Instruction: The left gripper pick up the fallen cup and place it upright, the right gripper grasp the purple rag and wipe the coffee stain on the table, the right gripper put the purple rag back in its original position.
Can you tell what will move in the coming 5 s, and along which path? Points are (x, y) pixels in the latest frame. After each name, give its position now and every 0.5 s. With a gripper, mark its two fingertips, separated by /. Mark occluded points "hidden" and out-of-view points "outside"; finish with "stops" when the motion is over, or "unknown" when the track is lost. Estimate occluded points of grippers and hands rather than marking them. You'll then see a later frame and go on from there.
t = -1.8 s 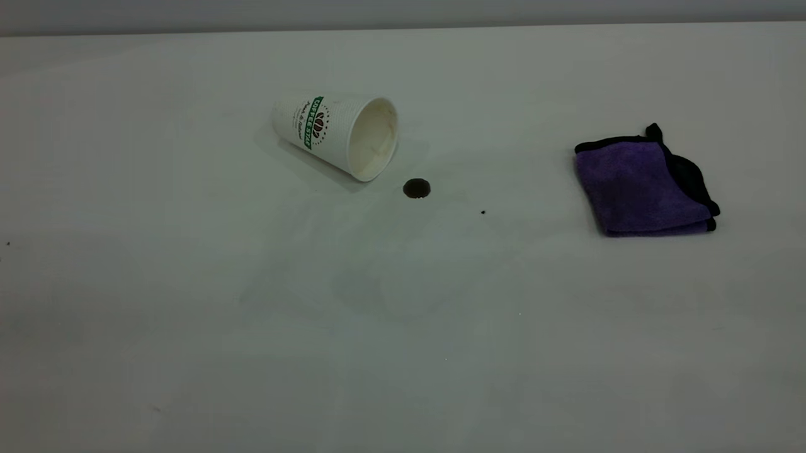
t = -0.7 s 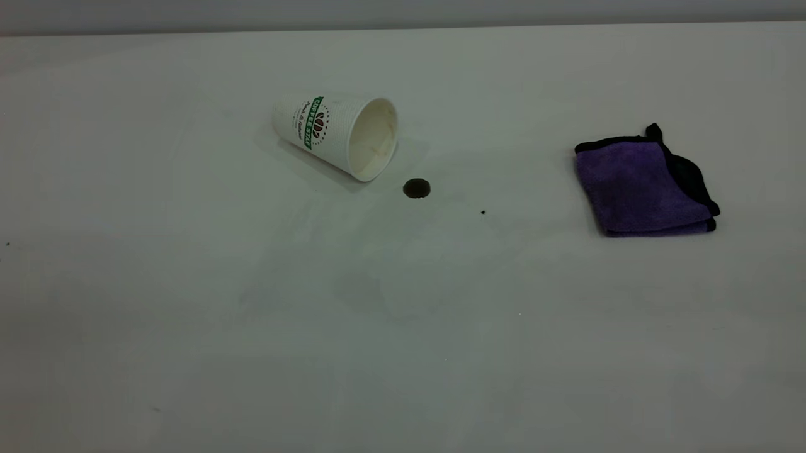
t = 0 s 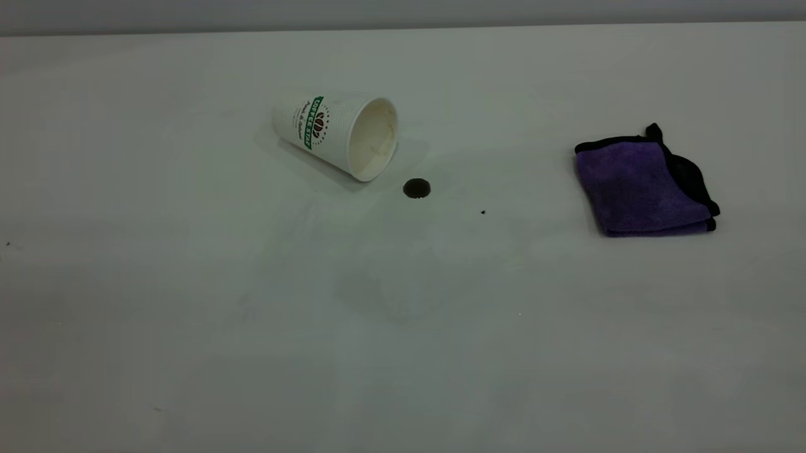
white paper cup: (338, 135) (338, 135) (338, 135) (338, 135) (338, 135) (338, 135) (338, 135) (337, 134) (326, 123) (305, 123) (305, 110)
robot's left gripper: outside outside outside/(63, 50) (274, 102)/(328, 118) (336, 78)/(381, 107) (339, 68)/(382, 98) (340, 78)/(382, 107) (329, 89)/(368, 120) (316, 88)/(323, 94) (271, 100)/(271, 100) (273, 85)/(273, 85)

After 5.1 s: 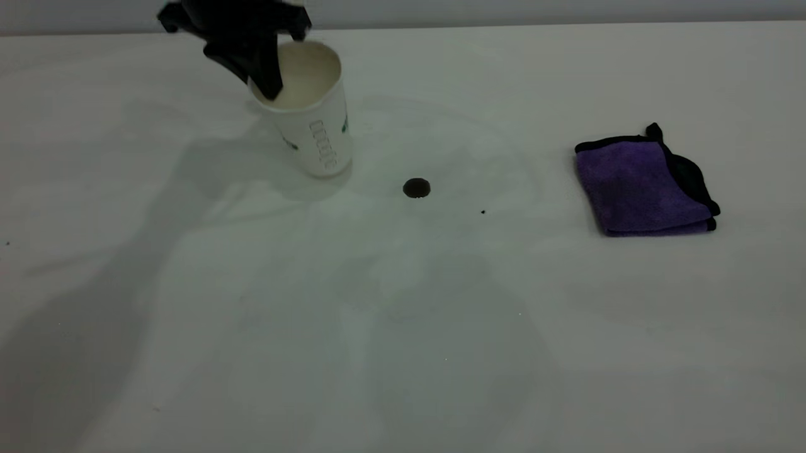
white paper cup: (306, 107) (308, 121) stops
robot's left gripper: (273, 92)/(274, 92) (275, 114)/(279, 114) (268, 76)/(296, 77) outside outside outside outside outside outside outside outside

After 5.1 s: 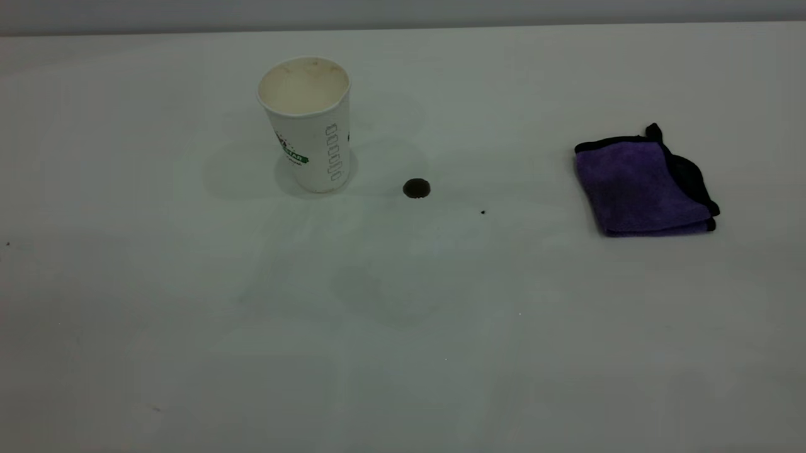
purple rag with black trim: (645, 185) (645, 185) (645, 185) (645, 185) (645, 185) (636, 185) (536, 167) (448, 185) (409, 248) (418, 273) (506, 215)
robot's right gripper: outside outside (718, 105)/(773, 98) (632, 153)/(683, 146) (628, 177)/(675, 166) (631, 188)/(645, 184) (537, 161)/(540, 160) (443, 177)/(446, 176) (402, 234)/(405, 232) (409, 275)/(412, 273) (504, 207)/(508, 206)

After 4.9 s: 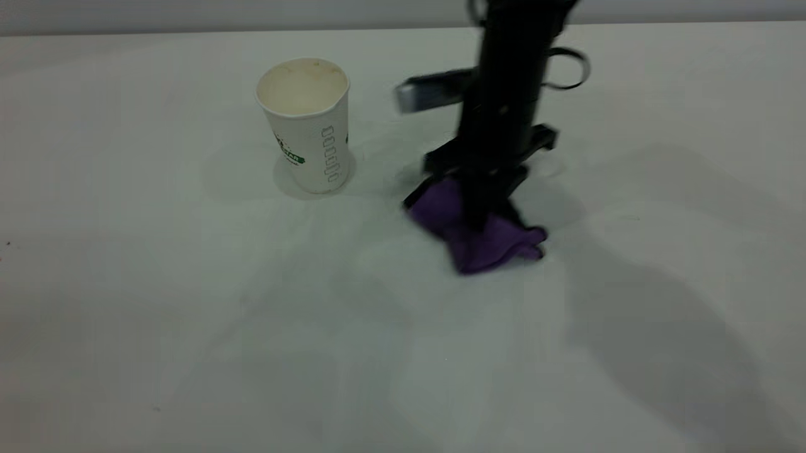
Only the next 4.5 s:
purple rag with black trim: (475, 224) (605, 188) (662, 172) stops
robot's right gripper: (474, 225)/(478, 223) (630, 174)/(634, 174) (645, 169)/(673, 172) (662, 34)/(700, 38) outside outside outside outside outside outside

